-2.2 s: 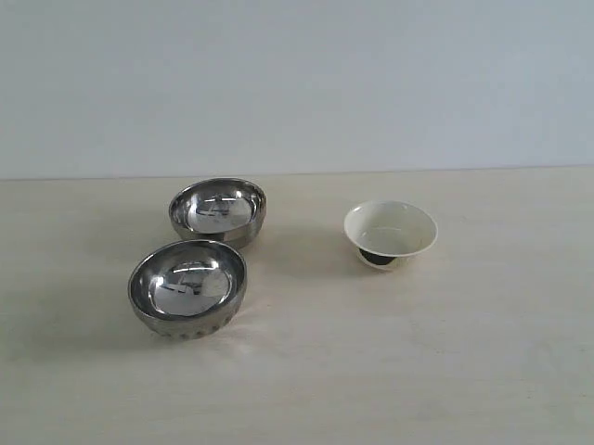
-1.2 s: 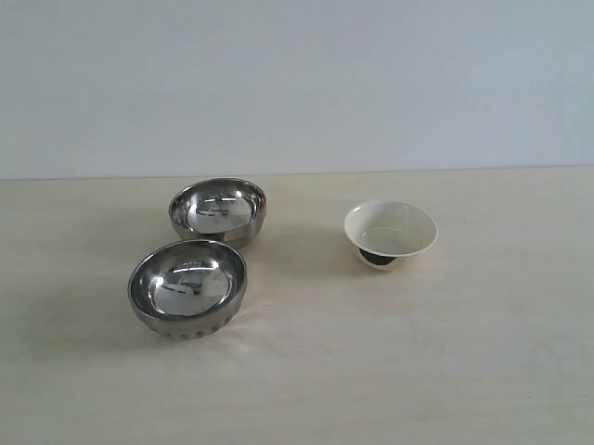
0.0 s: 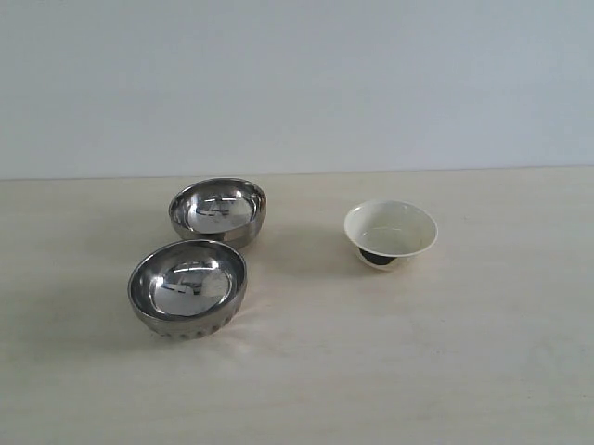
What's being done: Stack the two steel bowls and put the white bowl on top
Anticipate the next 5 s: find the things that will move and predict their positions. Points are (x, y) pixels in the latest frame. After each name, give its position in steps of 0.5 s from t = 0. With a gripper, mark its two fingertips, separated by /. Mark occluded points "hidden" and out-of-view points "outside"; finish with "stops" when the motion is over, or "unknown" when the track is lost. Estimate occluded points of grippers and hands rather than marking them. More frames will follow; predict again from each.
smooth steel bowl: (217, 213) (217, 213) (217, 213) (217, 213) (217, 213) (217, 213) (217, 213) (212, 215) (205, 209) (195, 169) (199, 144)
robot's left gripper: outside outside outside (36, 82)/(40, 81) (70, 163)/(108, 159) (123, 162)/(162, 153) (150, 209)/(187, 205) (164, 223)/(194, 220) (179, 216)/(182, 216) (166, 152)/(169, 152) (168, 125)/(172, 125)

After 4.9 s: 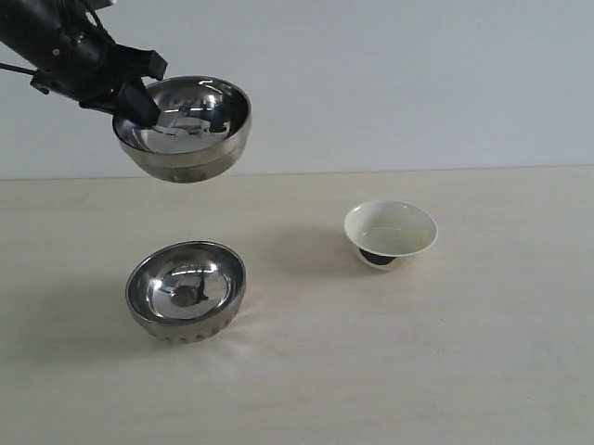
smooth steel bowl: (182, 129) (265, 206) (298, 251) (299, 275) (297, 296) (290, 305) (291, 311) (291, 318) (294, 322) (303, 326) (303, 326)
steel bowl with dimpled base: (186, 291) (186, 291) (185, 291) (184, 291) (181, 291) (170, 292) (167, 292) (160, 290) (154, 288) stops
robot's left gripper: (154, 120)/(158, 119) (250, 193)/(254, 194) (265, 264)/(270, 265) (274, 281)/(278, 281) (262, 280)/(266, 280) (258, 288)/(262, 289) (258, 295)/(262, 295) (250, 292)/(271, 294) (257, 291)/(281, 292) (260, 241)/(284, 242) (164, 225)/(191, 230)

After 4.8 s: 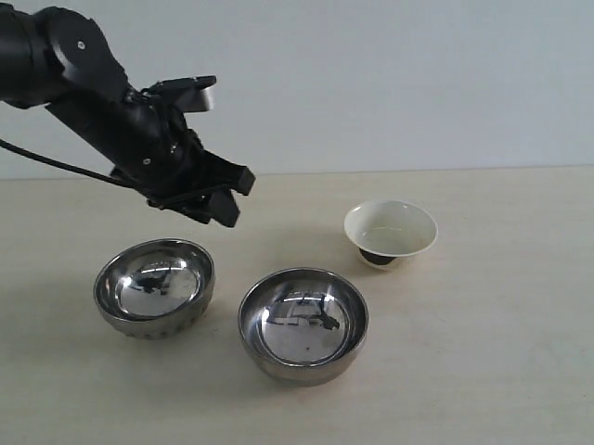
steel bowl with dimpled base: (154, 288) (154, 288) (154, 288) (154, 288) (154, 288) (154, 288) (155, 294) (150, 297) (144, 290) (179, 265) (212, 242)
robot's left gripper: (211, 218)/(237, 221) (120, 251)/(148, 253) (91, 261)/(120, 262) (74, 281)/(104, 281) (91, 288)/(119, 286) (98, 311)/(126, 309) (116, 311)/(124, 310) (111, 316)/(117, 316) (102, 294)/(107, 294) (144, 281)/(149, 280) (192, 249)/(197, 248)

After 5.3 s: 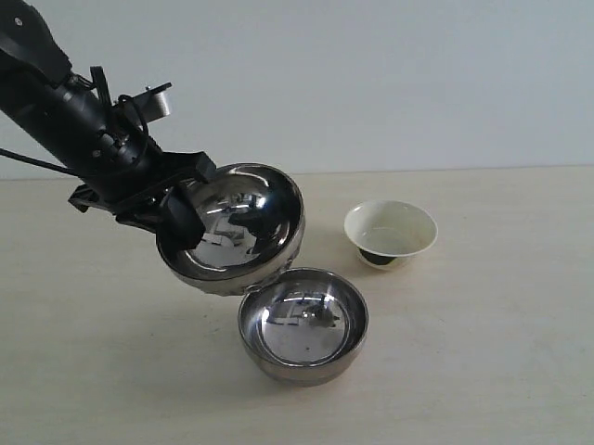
smooth steel bowl: (303, 326) (303, 326) (303, 326) (301, 326) (292, 326) (289, 325) (294, 327) stops
steel bowl with dimpled base: (231, 229) (267, 250) (290, 273) (294, 290) (293, 305) (290, 307) (293, 311) (295, 315) stops
robot's left gripper: (194, 239)/(200, 239) (237, 253)/(243, 252) (250, 278)/(255, 277) (259, 301)/(264, 301) (254, 301)/(266, 301) (243, 294)/(282, 294) (240, 271)/(267, 273) (234, 287)/(237, 288) (231, 277)/(234, 278) (217, 225)/(220, 225) (158, 160)/(162, 160)

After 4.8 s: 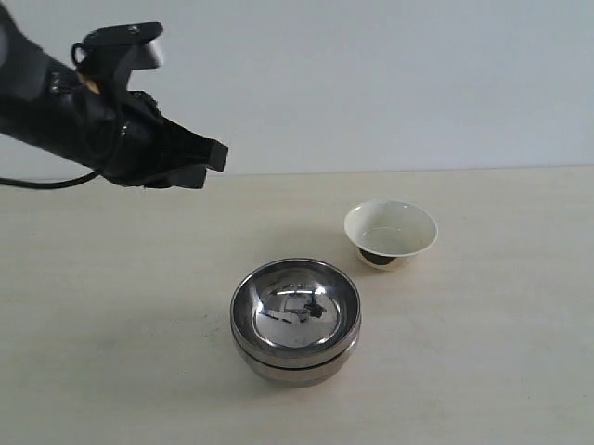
robot's left gripper: (198, 174)/(201, 174) (103, 202)/(107, 201) (89, 278)/(92, 277) (94, 281)/(97, 280) (50, 235)/(53, 235) outside outside outside outside outside outside

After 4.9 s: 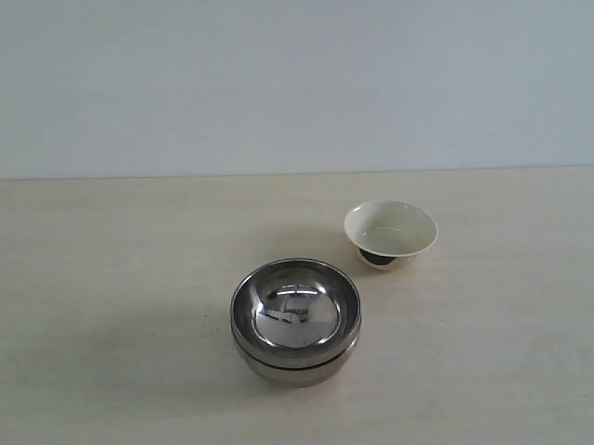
robot's right gripper: outside outside outside outside outside outside outside outside outside (505, 116)/(505, 116) (431, 196)/(468, 205)

